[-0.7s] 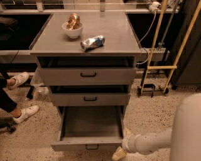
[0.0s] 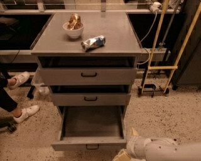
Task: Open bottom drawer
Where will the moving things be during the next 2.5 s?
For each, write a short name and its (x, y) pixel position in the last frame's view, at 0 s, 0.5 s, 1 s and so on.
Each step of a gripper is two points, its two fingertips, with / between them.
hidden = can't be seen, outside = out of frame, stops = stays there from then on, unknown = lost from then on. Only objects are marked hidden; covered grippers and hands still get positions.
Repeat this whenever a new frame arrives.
robot gripper with yellow fingers: (132, 128)/(112, 160) (134, 124)/(113, 158) (136, 119)/(113, 155) (135, 101)/(108, 140) (134, 84)/(102, 124) (133, 72)/(99, 114)

